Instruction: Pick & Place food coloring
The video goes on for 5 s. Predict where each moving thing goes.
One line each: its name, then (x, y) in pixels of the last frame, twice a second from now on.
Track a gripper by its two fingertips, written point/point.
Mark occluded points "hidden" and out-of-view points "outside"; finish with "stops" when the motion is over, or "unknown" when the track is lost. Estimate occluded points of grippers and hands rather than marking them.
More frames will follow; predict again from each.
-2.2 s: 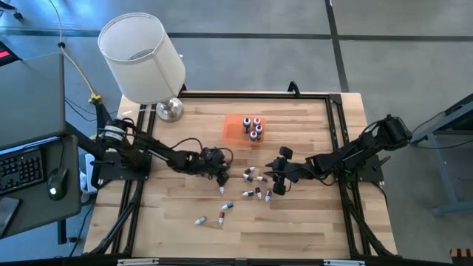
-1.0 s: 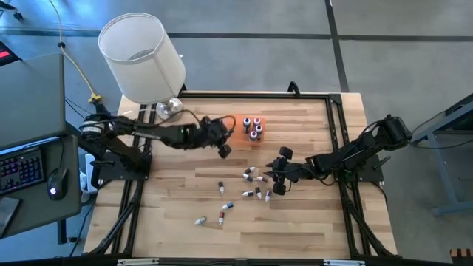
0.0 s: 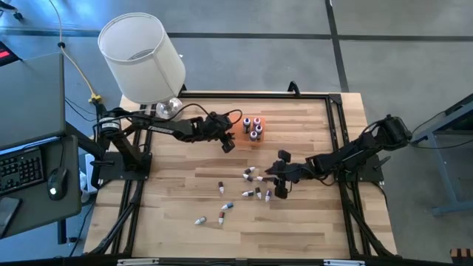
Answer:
purple food coloring bottle: (262, 179) (262, 177) (262, 176) (236, 160) hidden hidden hidden (235, 136) stops
robot's left gripper: (232, 128)/(235, 134) (224, 121)/(227, 127) (211, 122)/(214, 129) (205, 120)/(208, 126) (203, 122)/(206, 129) (202, 123)/(204, 130) (206, 160)/(204, 166) (213, 184)/(209, 191) (229, 187)/(224, 193) (227, 187)/(223, 193) (227, 183)/(224, 189)
robot's right gripper: (264, 179)/(264, 173) (264, 181)/(265, 175) (263, 179)/(263, 175) (238, 164)/(239, 160) (235, 135)/(236, 132) (234, 137)/(236, 132) (233, 141)/(235, 134) (237, 161)/(238, 154) (252, 168)/(252, 161) (261, 168)/(263, 161) (267, 154)/(269, 148)

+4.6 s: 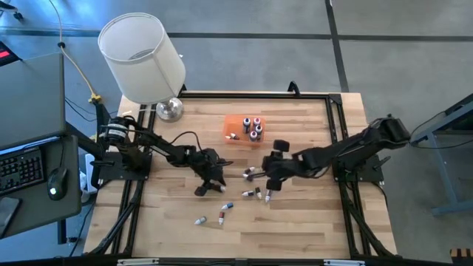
dark brown food coloring bottle: (221, 186) (222, 185) (223, 184) (225, 174) hidden hidden hidden hidden hidden hidden (233, 126)
robot's left gripper: (226, 186)/(223, 192) (227, 182)/(225, 188) (227, 182)/(225, 186) (231, 166)/(230, 170) (236, 131)/(237, 135) (234, 127)/(235, 130) (236, 126)/(237, 130) (235, 129)/(236, 133) (234, 126)/(236, 135) (209, 128)/(210, 136) (197, 140)/(198, 148)
robot's right gripper: (262, 166)/(264, 159) (265, 154)/(268, 148) (262, 156)/(264, 149) (262, 156)/(264, 149) (262, 155)/(263, 149) (261, 155)/(263, 149) (261, 155)/(263, 149) (261, 156)/(263, 149) (262, 158)/(264, 152) (250, 173)/(250, 167) (247, 174)/(247, 167)

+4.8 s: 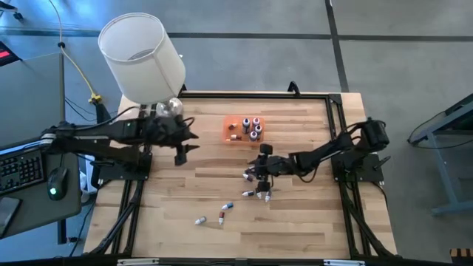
dark food coloring bottle: (250, 170) (242, 164) (235, 158) (231, 154) hidden hidden (236, 128) (236, 128) (236, 128) (236, 128) hidden
dark violet food coloring bottle: (248, 177) (248, 177) (248, 177) (248, 177) (248, 177) (248, 177) hidden hidden hidden (230, 152) hidden
robot's right gripper: (247, 172)/(247, 165) (248, 174)/(249, 167) (246, 172)/(246, 169) (224, 143)/(225, 139) (231, 137)/(233, 134) (225, 145)/(227, 139) (238, 179)/(240, 172) (246, 180)/(248, 173) (247, 180)/(248, 176) (228, 154)/(230, 151) (228, 134)/(230, 131)

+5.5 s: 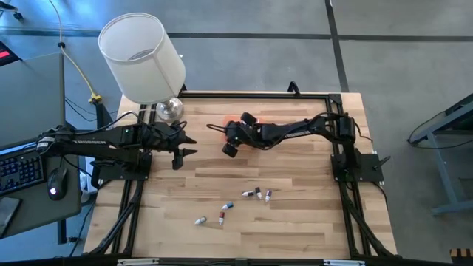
robot's right gripper: (228, 134)/(230, 129) (219, 145)/(222, 139) (232, 174)/(234, 168) (257, 189)/(259, 184) (271, 201)/(269, 195) (267, 192)/(265, 187) (264, 196)/(263, 189) (263, 184)/(259, 179) (259, 182)/(254, 179) stops

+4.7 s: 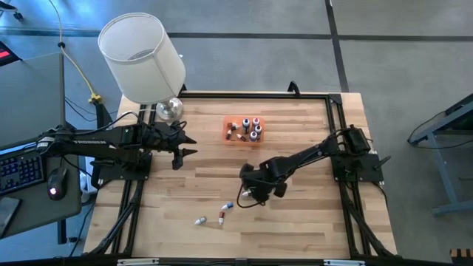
robot's left gripper: (197, 143)/(198, 151) (197, 143)/(198, 151) (197, 143)/(198, 151) (197, 143)/(198, 151) (197, 143)/(198, 151) (197, 143)/(198, 151) (197, 143)/(198, 151) (197, 143)/(198, 151) (200, 143)/(200, 151) (193, 184)/(192, 191) (194, 201)/(195, 210)
robot's right gripper: (260, 186)/(255, 183) (260, 182)/(254, 179) (253, 184)/(252, 178) (252, 176)/(254, 171) (252, 176)/(255, 171) (239, 167)/(240, 164) (231, 127)/(233, 124) (232, 136)/(233, 130) (228, 139)/(230, 131) (250, 156)/(251, 149) (262, 142)/(265, 137)

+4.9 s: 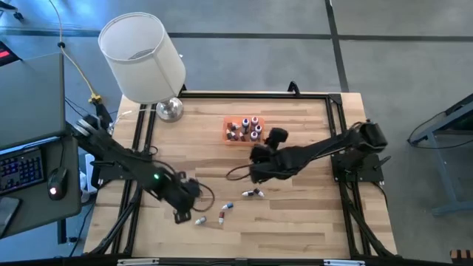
robot's left gripper: (192, 197)/(193, 206) (201, 212)/(203, 220) (203, 214)/(206, 221) (201, 221)/(204, 228) (187, 202)/(192, 209) (191, 194)/(195, 202) (190, 201)/(197, 205) (186, 202)/(194, 204) (187, 205)/(194, 208) (188, 206)/(194, 211) (197, 208)/(199, 209)
robot's right gripper: (260, 145)/(263, 139) (260, 135)/(264, 128) (256, 135)/(259, 127) (252, 143)/(254, 135) (254, 158)/(254, 150) (258, 167)/(258, 159) (265, 175)/(266, 167) (269, 183)/(269, 175) stops

